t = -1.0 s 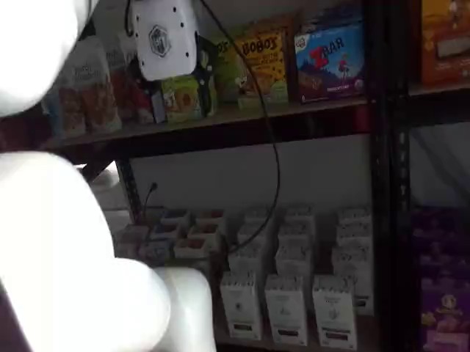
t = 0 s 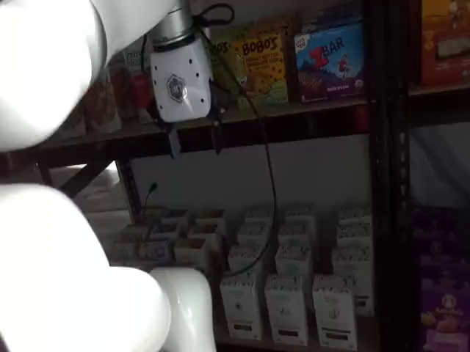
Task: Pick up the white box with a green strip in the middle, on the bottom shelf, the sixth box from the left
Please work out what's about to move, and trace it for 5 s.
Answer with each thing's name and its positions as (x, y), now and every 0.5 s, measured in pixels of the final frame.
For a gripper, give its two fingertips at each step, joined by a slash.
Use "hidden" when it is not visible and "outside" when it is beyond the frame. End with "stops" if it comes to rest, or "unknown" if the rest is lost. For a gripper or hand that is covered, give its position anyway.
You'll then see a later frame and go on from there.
gripper: (179, 148)/(219, 144) (198, 175)/(237, 170) (211, 195)/(248, 192) (220, 217)/(256, 215) (231, 236)/(267, 234) (237, 247)/(272, 247) (244, 261)/(278, 262) (254, 268)/(286, 268) (271, 274)/(302, 273) (282, 281)/(312, 281) (288, 281)/(319, 281)

